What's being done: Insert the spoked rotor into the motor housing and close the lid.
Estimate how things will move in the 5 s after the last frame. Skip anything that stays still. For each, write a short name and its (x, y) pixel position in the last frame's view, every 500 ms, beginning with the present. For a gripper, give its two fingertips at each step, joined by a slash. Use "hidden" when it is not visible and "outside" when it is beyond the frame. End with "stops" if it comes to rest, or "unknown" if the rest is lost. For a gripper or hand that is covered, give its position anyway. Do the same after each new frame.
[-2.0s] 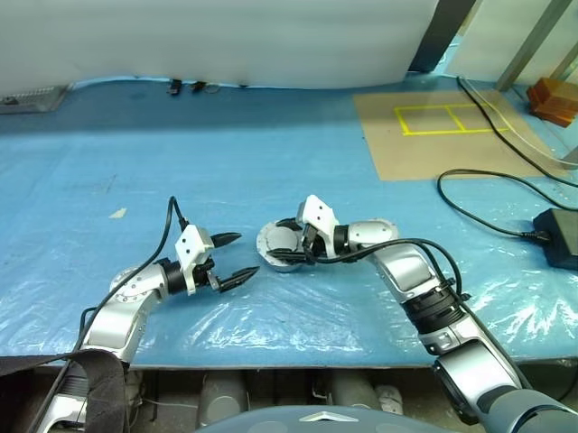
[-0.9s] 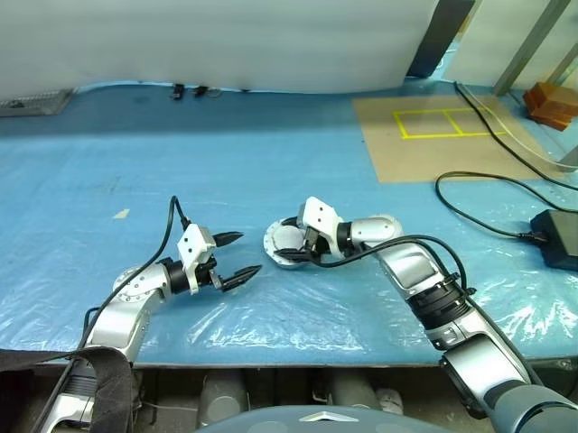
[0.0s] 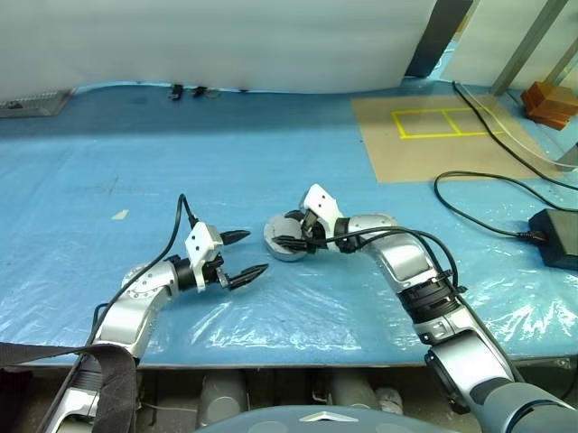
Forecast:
round silver lid: (286, 234) (287, 233) (287, 233) (288, 233) (289, 233) (290, 233) (291, 234) (291, 234) (284, 233) (281, 233) (292, 191)
round silver motor housing: (287, 239) (288, 238) (288, 238) (289, 238) (290, 238) (291, 239) (292, 240) (292, 239) (286, 238) (282, 239) (293, 196)
left gripper: (251, 233)/(269, 264) (251, 219)/(271, 249) (258, 225)/(264, 232) (265, 225)/(268, 230) (271, 225)/(273, 229) (274, 226)/(275, 229) (275, 227)/(275, 230) (274, 227)/(275, 230) (268, 227)/(268, 230) (266, 221)/(268, 224) (255, 200)/(260, 202)
right gripper: (283, 216)/(272, 239) (284, 215)/(273, 239) (284, 215)/(272, 239) (284, 215)/(272, 239) (284, 215)/(273, 239) (289, 211)/(274, 240) (299, 210)/(280, 233) (300, 227)/(287, 233) (298, 234)/(293, 228) (299, 233)/(294, 227) (309, 199)/(308, 188)

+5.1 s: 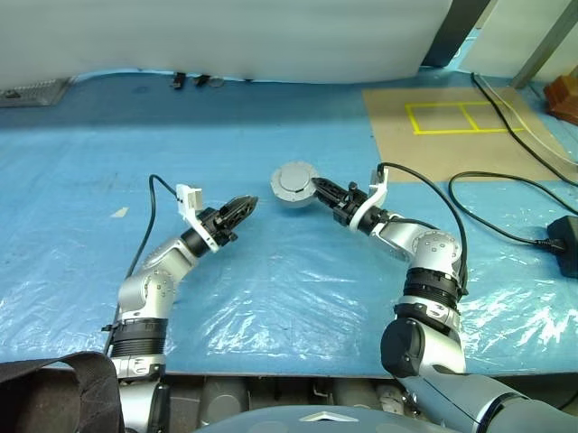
round silver lid: (295, 180) (293, 170) (280, 174) (270, 178) (268, 180) (246, 180) (197, 182) (149, 184) (129, 187) (130, 188) (120, 194)
round silver motor housing: (296, 186) (294, 175) (281, 178) (271, 181) (269, 183) (247, 183) (199, 186) (150, 188) (131, 192) (132, 192) (122, 200)
left gripper: (252, 196)/(258, 198) (264, 183)/(264, 191) (273, 172)/(269, 184) (279, 168)/(274, 181) (277, 169)/(272, 182) (253, 168)/(250, 182) (200, 170)/(201, 183) (146, 172)/(151, 184) (118, 165)/(135, 176) (114, 161)/(145, 151) (217, 192)/(241, 212)
right gripper: (312, 190)/(312, 179) (310, 182)/(310, 169) (299, 185)/(299, 172) (293, 185)/(293, 171) (295, 182)/(294, 165) (296, 180)/(295, 162) (294, 180)/(292, 162) (292, 180)/(289, 163) (295, 182)/(286, 172) (309, 182)/(286, 190) (326, 196)/(302, 214)

